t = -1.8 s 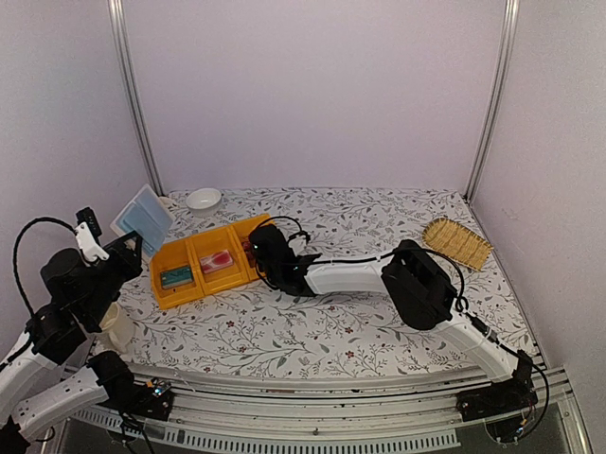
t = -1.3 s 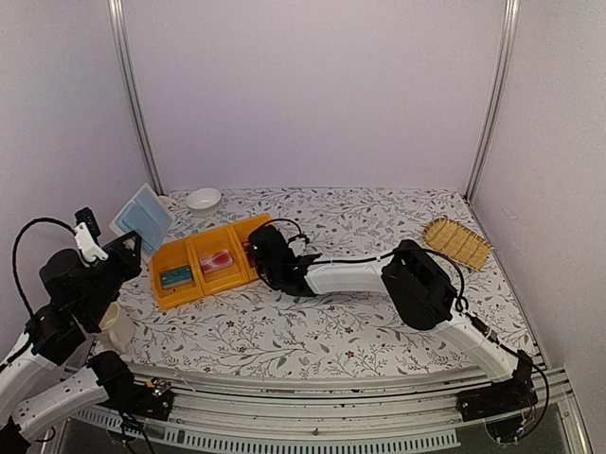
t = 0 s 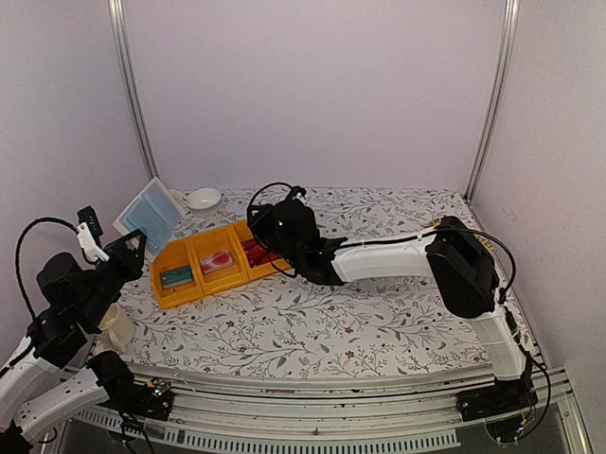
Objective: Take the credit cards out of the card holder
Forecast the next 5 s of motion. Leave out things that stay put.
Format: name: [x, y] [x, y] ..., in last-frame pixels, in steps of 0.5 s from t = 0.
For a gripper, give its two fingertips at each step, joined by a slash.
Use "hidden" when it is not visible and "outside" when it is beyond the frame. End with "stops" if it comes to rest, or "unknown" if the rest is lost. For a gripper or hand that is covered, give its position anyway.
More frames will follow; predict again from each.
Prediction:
card holder with clear sleeves: [149, 218] [193, 231] [238, 244] [251, 245] [262, 244] [268, 244] [268, 242] [269, 240] [269, 240] stops
teal VIP card: [145, 225] [183, 237] [222, 249] [231, 250] [236, 247] [239, 248] [241, 246] [243, 243] [244, 243] stops
robot's left gripper: [144, 231]/[146, 231] [190, 235]/[191, 236] [215, 251]/[215, 252] [222, 250]/[221, 252] [226, 245]/[223, 255] [231, 239]/[223, 264] [220, 244]/[200, 293] [247, 240]/[240, 266] [236, 240]/[223, 282] [244, 251]/[241, 262] [240, 250]/[236, 263]
robot's right gripper: [249, 208]/[255, 214] [225, 156]/[240, 143] [265, 237]/[275, 212] [265, 235]/[265, 234] [277, 242]/[276, 240] [295, 235]/[294, 234] [302, 225]/[301, 223] stops

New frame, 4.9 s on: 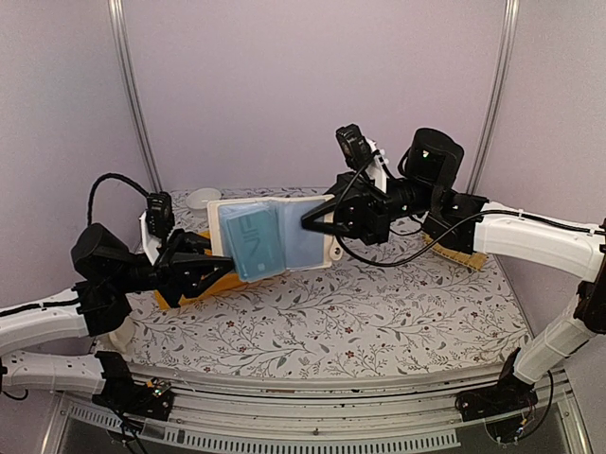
card holder with clear sleeves: [272, 236] [272, 236] [272, 236] [275, 231] [268, 239] [255, 232] [242, 218] [248, 231] [250, 232] [253, 232] [251, 236]
robot's left gripper: [237, 251]/[233, 262] [246, 250]/[231, 285] [241, 254]/[240, 257] [248, 247]/[248, 248] [255, 242]/[255, 249] [260, 247]/[260, 249] [241, 220]/[244, 221] [237, 236]/[240, 238] [244, 234]/[246, 236] [253, 236]/[255, 238] [249, 249]/[249, 251]
robot's right gripper: [302, 220]/[301, 219] [302, 220]/[301, 219] [302, 220]/[301, 219] [299, 220]/[298, 219] [289, 229]/[288, 228] [283, 234]/[282, 232] [335, 187]/[343, 187] [294, 210]/[294, 205] [265, 231]/[262, 224] [251, 236]/[251, 227] [262, 241]/[262, 234]

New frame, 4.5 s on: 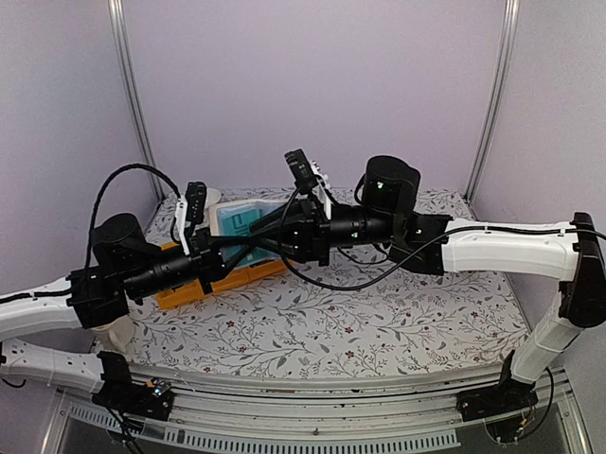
card holder with clear sleeves: [254, 232] [251, 236] [250, 235] [250, 235] [250, 234] [252, 230] [260, 237] [265, 245] stops
teal VIP card: [241, 236] [236, 246] [235, 244] [235, 244] [236, 243] [240, 238] [248, 244] [254, 251] [256, 251] [258, 251] [265, 249]
robot's left gripper: [253, 237]/[255, 239] [250, 249]/[250, 251] [250, 247]/[250, 249] [247, 247]/[248, 250] [251, 246]/[252, 248] [256, 236]/[257, 237] [259, 244]/[259, 247] [267, 254]/[268, 257] stops
robot's right gripper: [250, 239]/[251, 230] [262, 242]/[261, 235] [256, 245]/[255, 238] [257, 254]/[255, 247] [256, 247]/[255, 243] [256, 235]/[256, 232] [264, 242]/[264, 241] [274, 248]/[274, 248] [277, 245]/[277, 244] [280, 246]/[280, 246] [286, 241]/[286, 241]

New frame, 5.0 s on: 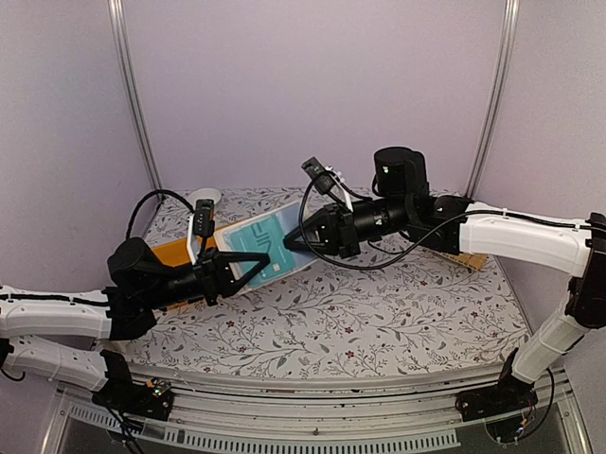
card holder with clear sleeves: [266, 247] [268, 248] [274, 254] [271, 254] [271, 253] [271, 252] [274, 248] [273, 248] [272, 248] [258, 244] [211, 227]
teal VIP card: [266, 249] [268, 250] [272, 256] [270, 255] [270, 254] [277, 250] [288, 246] [295, 243] [299, 241] [310, 230] [306, 208]
robot's left gripper: [269, 256]/[268, 259] [270, 258]/[270, 259] [275, 265]/[275, 266] [273, 263]/[273, 264] [271, 262]/[271, 263] [270, 260]/[270, 263] [270, 260]/[269, 261] [271, 259]/[270, 260] [271, 260]/[271, 261] [262, 254]/[262, 255] [214, 228]/[216, 228]
robot's right gripper: [286, 242]/[286, 241] [289, 244]/[289, 244] [283, 250]/[283, 249] [285, 251]/[284, 248] [288, 249]/[287, 249] [294, 244]/[293, 244] [303, 240]/[303, 240] [305, 241]/[304, 240] [300, 242]/[300, 242] [326, 227]/[326, 227] [332, 196]/[332, 196]

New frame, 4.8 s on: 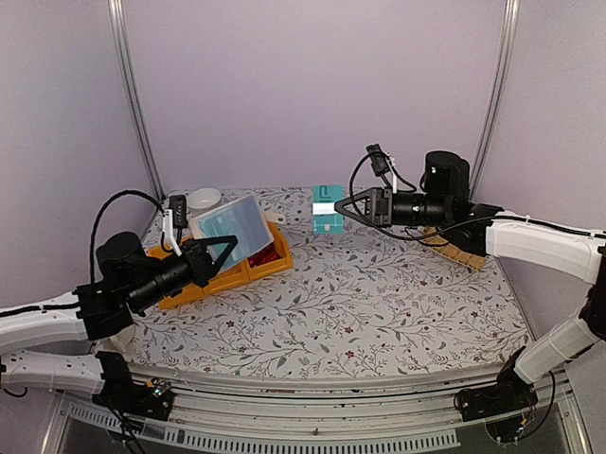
card holder with clear sleeves: [231, 235] [168, 211] [107, 189] [125, 194] [202, 213] [274, 276] [319, 333] [309, 326] [304, 323] stops
teal VIP card: [328, 209] [258, 206] [190, 206] [188, 228] [307, 139] [366, 125] [370, 153] [346, 159] [305, 178] [267, 189] [258, 190]
robot's left gripper: [233, 238]/[235, 239] [172, 209]/[174, 209] [114, 201]/[116, 201] [115, 209]/[118, 209] [185, 213]/[187, 214] [300, 307]/[302, 308] [315, 334]/[319, 333] [296, 281]/[315, 286] [258, 236]/[268, 248] [237, 217]/[241, 236] [238, 200]/[240, 211]
robot's right gripper: [336, 207]/[336, 207] [290, 183]/[290, 184] [198, 205]/[198, 206] [186, 231]/[186, 232] [287, 144]/[288, 144] [408, 131]/[409, 131] [376, 157]/[377, 157] [349, 158]/[350, 158] [327, 175]/[327, 175] [278, 190]/[278, 189] [268, 189]/[268, 189]

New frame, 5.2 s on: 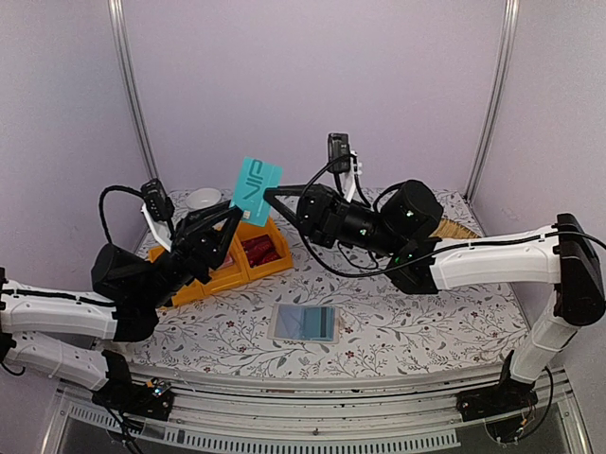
teal VIP card: [256, 191] [250, 190] [217, 203] [177, 220] [165, 249] [172, 266] [176, 265] [177, 263] [175, 265] [172, 269] [171, 273]
robot's left gripper: [238, 202]/[239, 209] [238, 202]/[238, 202] [186, 152]/[186, 152] [158, 215]/[158, 215] [154, 245]/[154, 245] [166, 256]/[167, 256] [171, 257]/[171, 257] [172, 254]/[172, 254] [170, 257]/[170, 257] [158, 261]/[169, 255] [153, 232]/[167, 228]
robot's right gripper: [266, 193]/[266, 193] [261, 196]/[261, 193] [309, 193]/[321, 179] [333, 217]/[349, 189] [340, 223]/[354, 186] [350, 229]/[363, 187] [349, 231]/[362, 188] [345, 233]/[359, 191] stops

